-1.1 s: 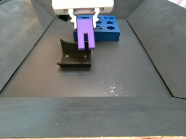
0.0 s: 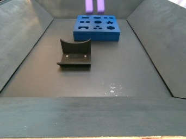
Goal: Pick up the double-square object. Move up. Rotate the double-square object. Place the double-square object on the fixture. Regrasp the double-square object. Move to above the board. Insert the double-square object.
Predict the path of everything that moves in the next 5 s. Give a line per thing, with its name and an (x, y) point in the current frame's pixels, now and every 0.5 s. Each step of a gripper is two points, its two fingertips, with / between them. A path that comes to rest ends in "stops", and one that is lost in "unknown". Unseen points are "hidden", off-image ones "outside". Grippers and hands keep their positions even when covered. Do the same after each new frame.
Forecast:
purple double-square object: (95, 3) hidden hidden hidden hidden hidden (94, 1) (92, 4) (90, 7) (88, 9) (87, 12)
gripper: outside outside outside outside outside outside outside outside (85, 3)/(92, 4) (82, 8)/(89, 9) (84, 8)/(91, 10)

